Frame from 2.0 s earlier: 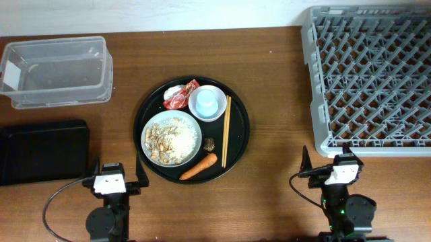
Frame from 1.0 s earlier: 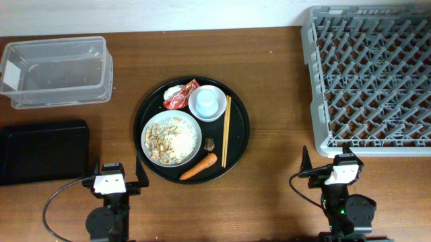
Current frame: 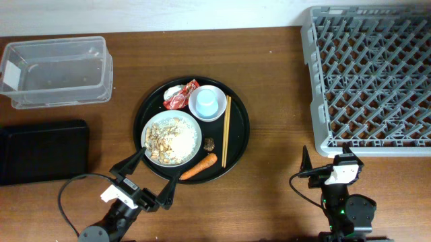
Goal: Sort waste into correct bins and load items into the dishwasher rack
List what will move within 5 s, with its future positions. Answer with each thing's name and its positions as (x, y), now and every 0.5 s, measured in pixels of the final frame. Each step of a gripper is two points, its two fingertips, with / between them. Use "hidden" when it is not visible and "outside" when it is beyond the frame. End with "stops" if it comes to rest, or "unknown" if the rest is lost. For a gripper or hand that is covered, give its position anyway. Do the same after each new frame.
robot's left gripper: (146, 148)/(178, 171) (147, 143)/(177, 164) (156, 123)/(181, 138) (157, 121)/(187, 129) (169, 136)/(199, 143) (166, 131)/(197, 137) (180, 134)/(205, 140) (190, 133)/(210, 137) (189, 131)/(209, 134) (188, 138)/(205, 140) (188, 140)/(203, 142)

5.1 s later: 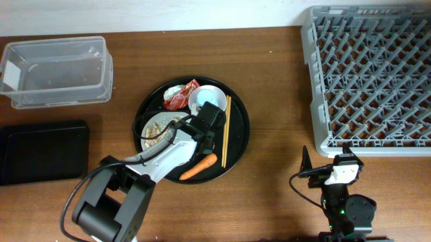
pale grey plate: (171, 138) (170, 138) (170, 138) (170, 138) (167, 139) (164, 140) (153, 130) (121, 119) (90, 118) (67, 122) (49, 125)
rice and peanut shell scraps: (170, 140) (169, 139) (169, 139) (169, 139) (166, 139) (162, 140) (152, 130) (119, 120) (89, 121) (69, 128) (53, 137)
robot's left gripper: (190, 140)/(202, 142) (198, 143)/(209, 145) (199, 144)/(206, 146) (200, 144)/(202, 145) (198, 146)/(198, 146) (194, 144)/(194, 144) (190, 133)/(190, 133) (152, 113)/(152, 113) (116, 106)/(116, 106) (87, 101)/(87, 101) (64, 104)/(64, 104)

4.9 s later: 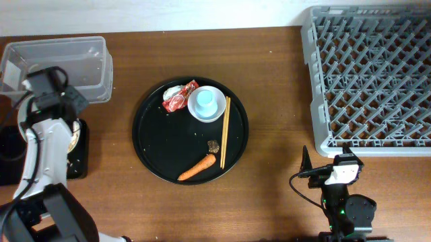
pale grey plate: (49, 126) (46, 125) (41, 128) (35, 129) (30, 125) (39, 118) (76, 116) (141, 122) (164, 136) stops
rice and peanut shell scraps: (53, 134) (54, 148) (54, 155) stops
robot's left gripper: (68, 103)/(68, 103) (56, 101)/(56, 101) (37, 106)/(37, 106) (7, 113)/(7, 113) outside (5, 102)/(5, 102) (55, 94)/(55, 94) (164, 105)/(164, 105) (191, 126)/(191, 126) (188, 126)/(195, 124) (181, 131)/(204, 130)

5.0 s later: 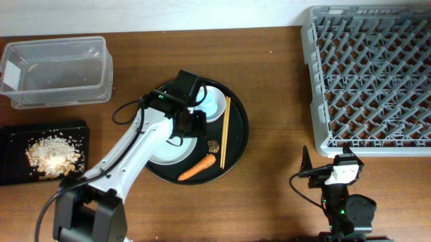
orange carrot: (198, 167) (198, 167) (198, 167) (198, 168) (198, 168) (199, 168) (200, 164) (201, 158) (202, 153) (141, 142) (64, 130)
robot's left gripper: (181, 131)/(204, 130) (187, 149)/(211, 156) (196, 159)/(215, 168) (195, 164)/(213, 172) (197, 165)/(209, 171) (198, 165)/(207, 169) (198, 164)/(208, 169) (198, 165)/(208, 169) (204, 155)/(209, 157) (142, 101)/(148, 100) (49, 115)/(53, 110)

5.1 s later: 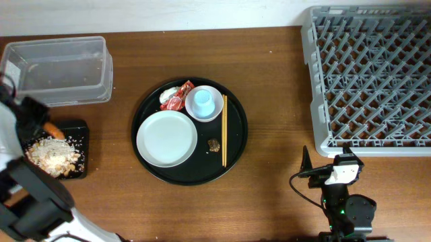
orange carrot: (48, 127) (37, 152) (37, 155) (40, 156) (41, 157) hidden (40, 157) stops
robot's left gripper: (45, 128)/(48, 122) (31, 156)/(34, 150) (33, 157)/(37, 150) (47, 146)/(51, 138) (83, 108)/(85, 100) (156, 114)/(165, 108) (213, 137)/(222, 136) (210, 142)/(219, 141) (209, 143)/(220, 142) (208, 146)/(220, 145) (206, 150)/(215, 149)

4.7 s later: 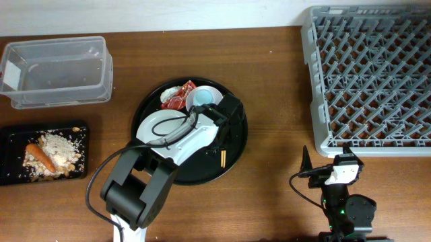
robot's left gripper: (211, 146)/(219, 145) (189, 134)/(200, 132) (173, 130)/(185, 126) (200, 149)/(214, 147) (203, 152)/(217, 151) (204, 153)/(219, 153) (202, 148)/(216, 148) (204, 150)/(216, 150) (205, 151)/(213, 151) (194, 111)/(203, 110) (77, 101)/(84, 94)

